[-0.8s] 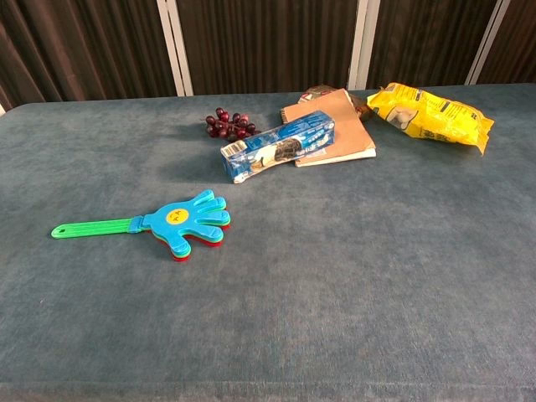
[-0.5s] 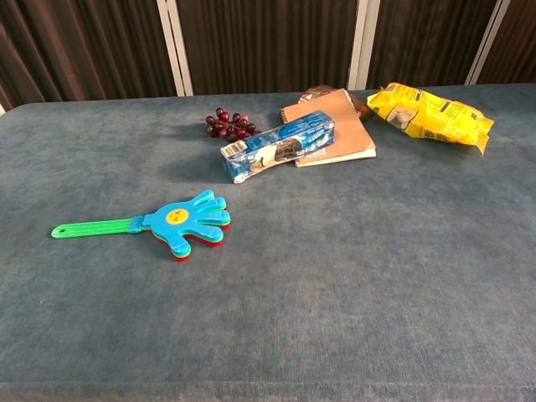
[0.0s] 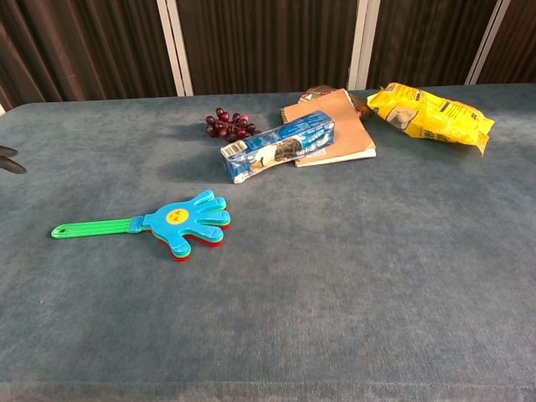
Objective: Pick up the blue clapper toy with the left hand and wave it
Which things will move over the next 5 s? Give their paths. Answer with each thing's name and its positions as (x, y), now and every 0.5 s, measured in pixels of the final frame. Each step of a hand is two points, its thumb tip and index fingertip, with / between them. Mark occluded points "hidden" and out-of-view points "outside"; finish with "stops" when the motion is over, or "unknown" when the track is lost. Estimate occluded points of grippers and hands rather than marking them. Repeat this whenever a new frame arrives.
blue hand-shaped clapper toy with green handle: (161, 224) (161, 224) (161, 224) (161, 224) (163, 216) (165, 193) (144, 117) (150, 127) (119, 97) (82, 53) (104, 83)
left robot hand: (0, 218)/(26, 172) (88, 229)/(113, 199) (111, 233)/(134, 206) (130, 235)/(149, 212) (134, 224)/(147, 206) (136, 204)/(148, 186) (114, 148)/(123, 122) (116, 158)/(129, 128) (96, 132)/(105, 108) (64, 93)/(71, 69) (76, 114)/(88, 87)

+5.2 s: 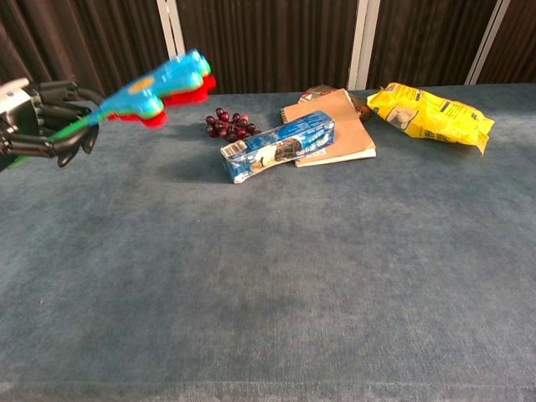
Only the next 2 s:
blue hand-shaped clapper toy with green handle: (121, 103) (39, 8) (141, 169) (147, 211) (151, 219)
left robot hand: (89, 129)/(104, 102) (25, 52)/(27, 33) (107, 186)/(125, 165) (113, 217)/(134, 200) (68, 201)/(93, 137)

